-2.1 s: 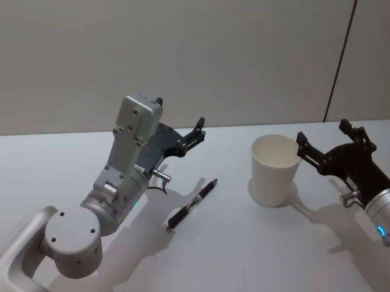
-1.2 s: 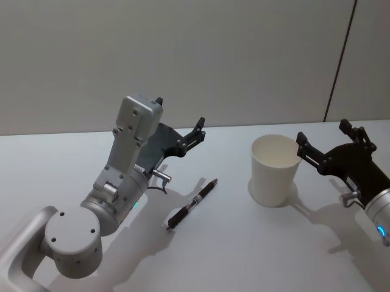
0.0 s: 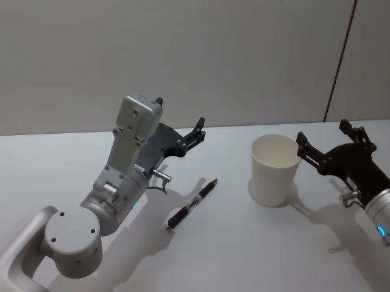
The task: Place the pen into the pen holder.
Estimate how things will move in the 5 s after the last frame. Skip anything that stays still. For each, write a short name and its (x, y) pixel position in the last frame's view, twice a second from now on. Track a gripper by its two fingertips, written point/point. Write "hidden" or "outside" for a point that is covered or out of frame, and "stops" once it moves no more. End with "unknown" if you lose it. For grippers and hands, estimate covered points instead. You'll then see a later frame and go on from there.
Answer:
robot's right gripper: (300, 135)/(341, 122) (300, 135)/(341, 122) (300, 135)/(341, 122) (301, 135)/(343, 121) (321, 125)/(361, 109) (339, 101)/(378, 83) (343, 116)/(378, 99) (337, 134)/(371, 118) (328, 149)/(360, 133) (323, 162)/(354, 146) (317, 168)/(348, 154)

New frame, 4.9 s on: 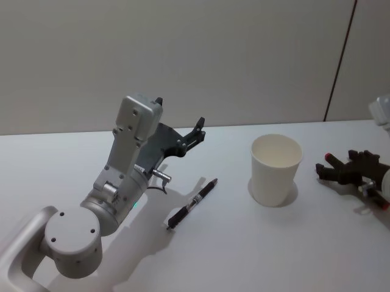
robot's right gripper: (318, 167)/(349, 153) (314, 169)/(345, 156) (314, 170)/(341, 159) (314, 170)/(339, 161) (315, 170)/(337, 162) (317, 170)/(336, 163) (318, 170)/(335, 163) (320, 169)/(333, 164) (322, 169)/(332, 165) stops

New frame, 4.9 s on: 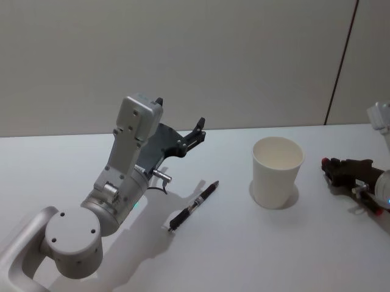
black marker with red ends: (352, 186) (350, 180) (348, 174) (346, 162) (347, 122) (348, 76) (352, 42) (356, 16) (337, 37) (295, 84) (273, 100)
robot's right gripper: (324, 168)/(330, 166) (324, 168)/(330, 166) (323, 165)/(329, 163) (320, 137)/(327, 135) (322, 94)/(329, 91) (328, 39)/(336, 37) outside outside outside (264, 54)/(272, 49) (245, 68)/(252, 63)

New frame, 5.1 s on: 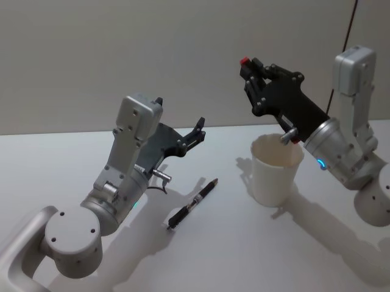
black marker with red ends: (269, 101) (270, 106) (266, 115) (261, 117) (266, 121) (268, 125) (269, 128) (272, 133) (272, 137) (269, 138) (254, 142)
white cup pen holder: (276, 170) (276, 170) (276, 170) (276, 170) (276, 170) (276, 171) (275, 172) (277, 171) (277, 169) (274, 167) (255, 158)
robot's right gripper: (244, 67)/(251, 62) (245, 73)/(252, 69) (241, 83)/(248, 79) (236, 86)/(243, 81) (240, 89)/(247, 85) (246, 92)/(253, 87) (243, 96)/(250, 91) (247, 102)/(254, 97) (251, 105)/(258, 100) (252, 106)/(259, 101) (245, 109)/(265, 96)

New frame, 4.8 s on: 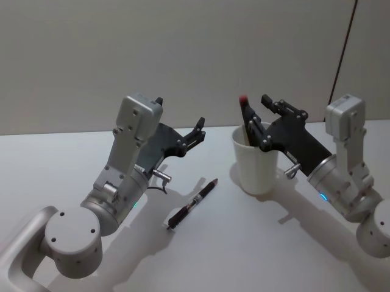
black marker with red ends: (252, 138) (258, 148) (260, 153) (260, 154) (260, 155) (260, 156) (255, 158) stops
robot's left gripper: (162, 102)/(201, 122) (162, 102)/(201, 122) (162, 102)/(201, 122) (162, 102)/(201, 122) (162, 102)/(201, 122) (162, 102)/(201, 122) (168, 111)/(206, 133) (176, 144)/(211, 169) (182, 170)/(215, 198) (181, 188)/(213, 215) (175, 196)/(206, 223)
robot's right gripper: (248, 108)/(262, 98) (240, 113)/(270, 93) (238, 115)/(273, 92) (238, 115)/(273, 92) (248, 104)/(284, 80) (305, 106)/(342, 84) (339, 116)/(376, 95) (350, 119)/(387, 98) (353, 120)/(389, 99) stops

